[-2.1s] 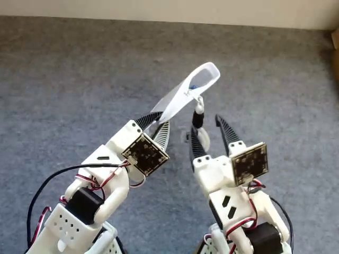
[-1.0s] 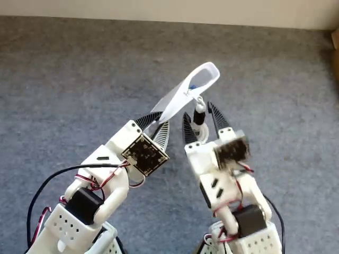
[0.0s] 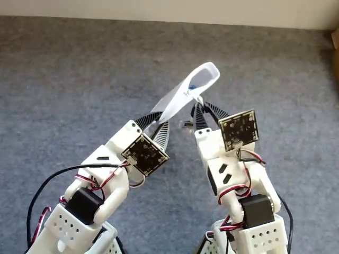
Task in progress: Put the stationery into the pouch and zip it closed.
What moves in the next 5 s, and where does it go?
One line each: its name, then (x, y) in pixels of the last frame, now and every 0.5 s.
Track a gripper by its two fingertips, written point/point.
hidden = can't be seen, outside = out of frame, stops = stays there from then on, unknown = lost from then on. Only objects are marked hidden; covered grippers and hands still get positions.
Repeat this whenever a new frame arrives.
translucent white zipper pouch: (181, 98) (181, 99) (182, 99) (183, 98) (182, 103) (181, 101) (181, 100) (179, 92) (175, 89) (172, 98) (175, 116)
left gripper: (163, 112)/(168, 116) (167, 113)/(171, 117) (169, 114)/(172, 117) (170, 113)/(174, 117) (169, 114)/(172, 118) (167, 113)/(171, 117) (166, 113)/(170, 117) (154, 105)/(158, 108) (142, 98)/(147, 101) (144, 108)/(148, 112) (159, 130)/(166, 138)
right gripper: (198, 102)/(203, 101) (212, 88)/(217, 87) (229, 75)/(233, 74) (235, 65)/(239, 65) (243, 78)/(247, 77) (215, 98)/(235, 95) (200, 111)/(228, 104) (195, 112)/(210, 106) (197, 112)/(209, 107) (210, 107)/(220, 105) (226, 104)/(235, 105)

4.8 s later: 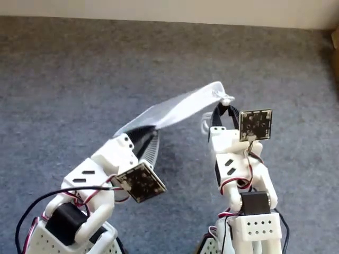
translucent white zipper pouch: (173, 112) (179, 122) (186, 134) (193, 149) stops
pastel blue and pink pen: hidden hidden (172, 127) (184, 137) stops
beige pen: hidden hidden (171, 131) (181, 144) stops
blue pen: hidden hidden (174, 122) (185, 132) stops
green and white glue stick: hidden hidden (155, 142) (164, 150) stops
left gripper: (156, 126)/(159, 131) (163, 136)/(176, 148) (169, 142)/(190, 161) (167, 137)/(185, 152) (160, 132)/(171, 141) (153, 126)/(158, 129) (141, 122)/(144, 124) (126, 121)/(129, 122) (111, 119)/(114, 120) (98, 145)/(102, 146) (96, 161)/(100, 162)
right gripper: (220, 103)/(228, 104) (234, 105)/(244, 106) (247, 107)/(260, 108) (254, 107)/(265, 109) (245, 107)/(253, 108) (235, 107)/(240, 107) (238, 113)/(242, 113) (250, 123)/(253, 123) (261, 133)/(265, 133) (257, 164)/(261, 166) (258, 183)/(262, 185)

